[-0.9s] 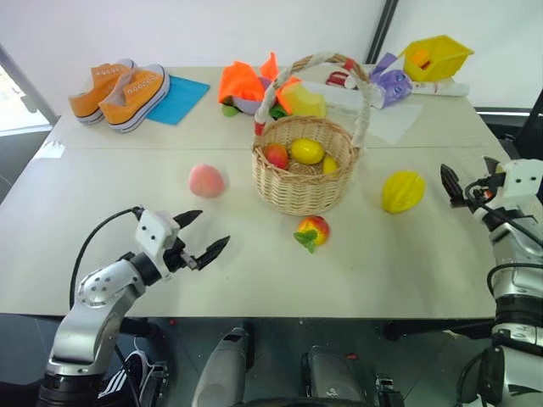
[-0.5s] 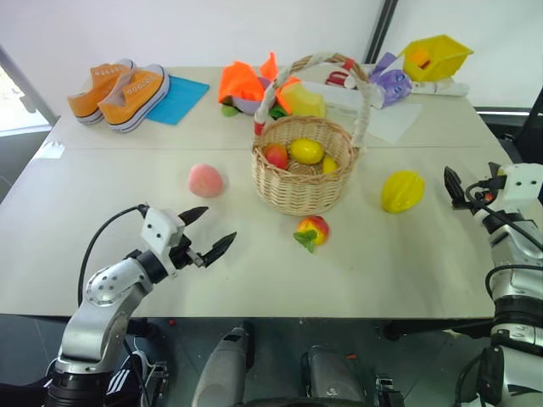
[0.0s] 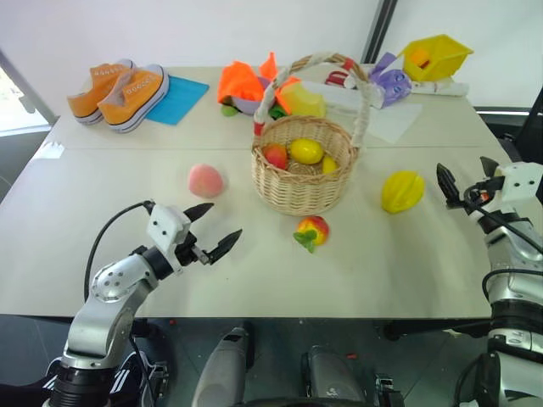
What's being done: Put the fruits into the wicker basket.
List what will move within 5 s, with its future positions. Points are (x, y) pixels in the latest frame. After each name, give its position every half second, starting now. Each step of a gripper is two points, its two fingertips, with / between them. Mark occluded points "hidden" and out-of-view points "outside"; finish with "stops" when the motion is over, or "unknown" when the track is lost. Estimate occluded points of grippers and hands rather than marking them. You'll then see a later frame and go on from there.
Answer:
pink peach: (206, 181) (206, 181) (210, 179) (221, 175) (246, 166) (274, 148) (291, 154) (308, 159) stops
red-yellow fruit with green leaves: (312, 232) (312, 232) (316, 233) (317, 233) (316, 233) (315, 232) (317, 232) (319, 232) (315, 231) (317, 231) (312, 145)
left gripper: (215, 203)/(243, 229) (176, 163)/(214, 181) (181, 171)/(216, 180) (197, 170)/(230, 177) (227, 159)/(259, 173) (252, 143)/(284, 163) (240, 171)/(266, 200) (228, 199)/(248, 236) (227, 218)/(244, 260) (232, 224)/(249, 266) (215, 189)/(242, 221)
right gripper: (438, 163)/(480, 156) (337, 224)/(353, 177) (322, 222)/(338, 174) (316, 219)/(332, 171) (315, 214)/(332, 167) (316, 213)/(333, 167) (312, 225)/(328, 182) (308, 237)/(323, 197) (302, 244)/(316, 207) (307, 242)/(314, 217) (296, 157)/(311, 127)

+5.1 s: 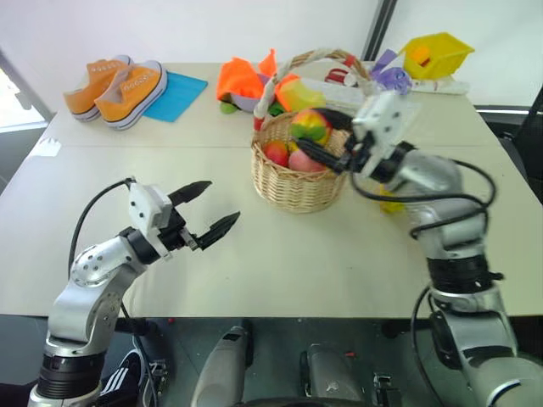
pink peach: (307, 161) (307, 161) (307, 161) (307, 161) (307, 161) (307, 161) (307, 161) (308, 161) (309, 160) (312, 160) (343, 165)
red-yellow fruit with green leaves: (311, 128) (282, 151) (277, 151) (277, 151) (277, 151) (277, 151) (277, 151) (277, 151) hidden hidden (310, 154)
yellow starfruit: (402, 192) (402, 192) (402, 192) (403, 192) (404, 192) (382, 180) (333, 146) (300, 138) (285, 153) (289, 154) (322, 158)
wicker basket: (307, 146) (307, 146) (307, 146) (307, 146) (307, 146) (307, 146) (307, 146) (307, 146) (306, 146) (310, 146) (342, 151)
red-orange mango: (276, 154) (281, 164) (286, 170) (286, 170) (286, 170) (286, 170) (286, 170) (286, 170) hidden hidden hidden
yellow lemon: (308, 147) (308, 147) (308, 147) (308, 147) (308, 147) (308, 147) (308, 147) (309, 147) (309, 146) (311, 146) (342, 149)
small yellow fruit: (327, 164) (327, 164) (327, 164) (327, 164) (327, 164) (327, 164) (327, 164) (328, 164) (329, 163) (331, 163) (361, 170)
left gripper: (212, 181)/(240, 212) (219, 192)/(247, 221) (253, 218)/(271, 260) (253, 215)/(272, 258) (252, 213)/(272, 254) (241, 206)/(264, 244) (216, 190)/(244, 221) (206, 185)/(237, 212) (224, 194)/(251, 225) (228, 189)/(256, 221) (230, 189)/(257, 219)
right gripper: (294, 140)/(311, 109) (286, 145)/(313, 109) (382, 178)/(413, 152) (385, 181)/(416, 164) (389, 180)/(418, 171) (368, 167)/(395, 162) (317, 136)/(344, 123) (296, 124)/(326, 101) (332, 128)/(364, 102) (348, 116)/(378, 108) (385, 125)/(403, 129)

